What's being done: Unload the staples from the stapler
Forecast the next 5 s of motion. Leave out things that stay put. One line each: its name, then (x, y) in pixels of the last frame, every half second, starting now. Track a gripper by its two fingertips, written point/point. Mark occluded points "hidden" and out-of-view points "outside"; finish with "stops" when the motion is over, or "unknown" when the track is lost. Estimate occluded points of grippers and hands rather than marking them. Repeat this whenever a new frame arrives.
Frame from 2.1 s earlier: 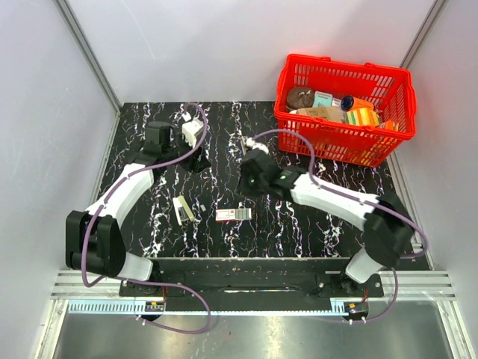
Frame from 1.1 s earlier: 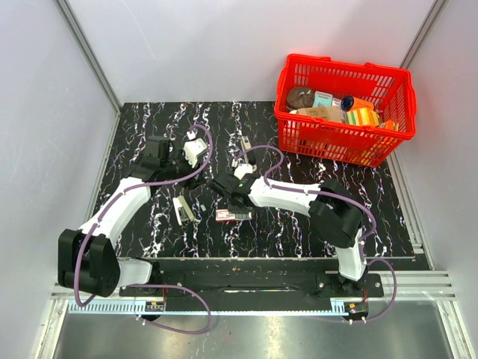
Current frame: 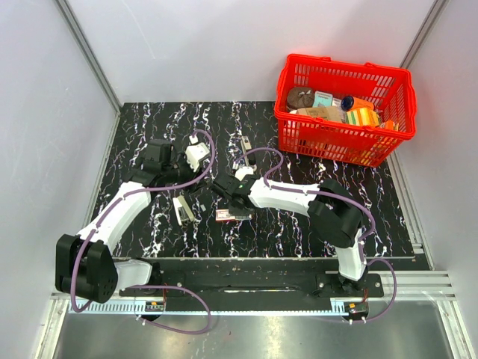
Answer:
left gripper: (194, 191)/(205, 184) (194, 191)/(205, 184) (195, 191)/(206, 184) (196, 191)/(207, 183) (196, 191)/(207, 183) (194, 192)/(205, 185) (194, 197)/(202, 189) (195, 207)/(203, 199) (193, 214)/(205, 205) (196, 212)/(209, 203) (198, 209)/(209, 201)
right gripper: (237, 215)/(240, 215) (237, 215)/(240, 215) (237, 216)/(240, 216) (237, 217)/(240, 217) (236, 216)/(240, 216) (234, 210)/(239, 211) (239, 200)/(244, 202) (254, 193)/(258, 196) (263, 188)/(267, 191) stops

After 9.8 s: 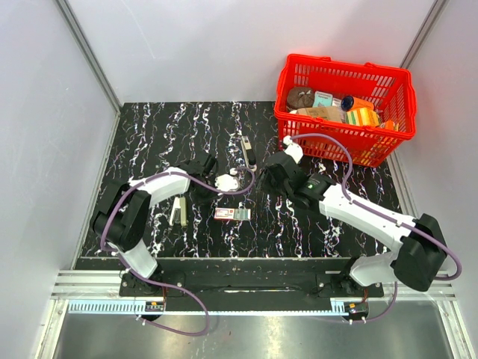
small silver staple strip: hidden hidden (246, 146) (245, 147) (243, 147) (243, 148) (241, 151) (241, 170) hidden hidden hidden
left gripper: (201, 206)/(204, 205) (231, 151)/(233, 149) (246, 147)/(246, 144) (244, 147)/(245, 144) (243, 148)/(243, 145) (242, 148)/(243, 145) (239, 150)/(243, 146) (235, 139)/(241, 134) (214, 173)/(224, 166) (213, 191)/(223, 184) (217, 201)/(228, 194)
right gripper: (258, 187)/(263, 191) (252, 169)/(259, 179) (246, 157)/(253, 167) (241, 156)/(248, 164) (237, 155)/(243, 160) (239, 152)/(242, 156) (240, 153)/(241, 155) (241, 169)/(242, 171) (241, 203)/(244, 205) (243, 214)/(246, 215) (248, 216)/(252, 218)

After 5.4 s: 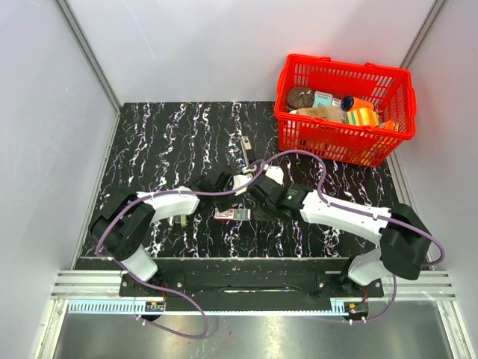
left gripper: (220, 212)/(232, 203) (218, 215)/(231, 206) (211, 195)/(224, 187) (208, 185)/(221, 177) (208, 185)/(221, 176) (208, 185)/(221, 176) (208, 185)/(221, 176) (207, 185)/(220, 176) (203, 197)/(218, 188) (202, 214)/(218, 205) (205, 222)/(222, 213)
right gripper: (254, 216)/(258, 218) (253, 217)/(258, 219) (245, 216)/(249, 218) (238, 216)/(243, 217) (237, 217)/(243, 217) (237, 217)/(243, 218) (237, 218)/(242, 218) (237, 217)/(242, 217) (249, 215)/(254, 216) (255, 215)/(258, 217) (251, 215)/(252, 218)

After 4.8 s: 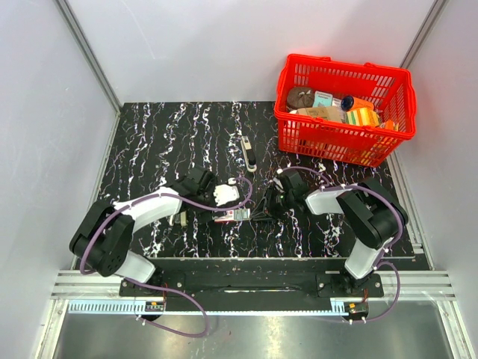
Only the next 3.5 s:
left gripper: (205, 222)/(221, 214) (206, 222)/(223, 213) (207, 222)/(226, 214) (208, 223)/(227, 215) (208, 223)/(228, 215) (209, 223)/(228, 214) (209, 222)/(230, 213) (211, 218)/(232, 209)
right gripper: (251, 215)/(253, 219) (250, 214)/(252, 218) (249, 214)/(251, 218) (248, 214)/(249, 218) (242, 215)/(244, 218) (238, 215)/(241, 218) (239, 214)/(244, 218) (241, 209)/(251, 218)

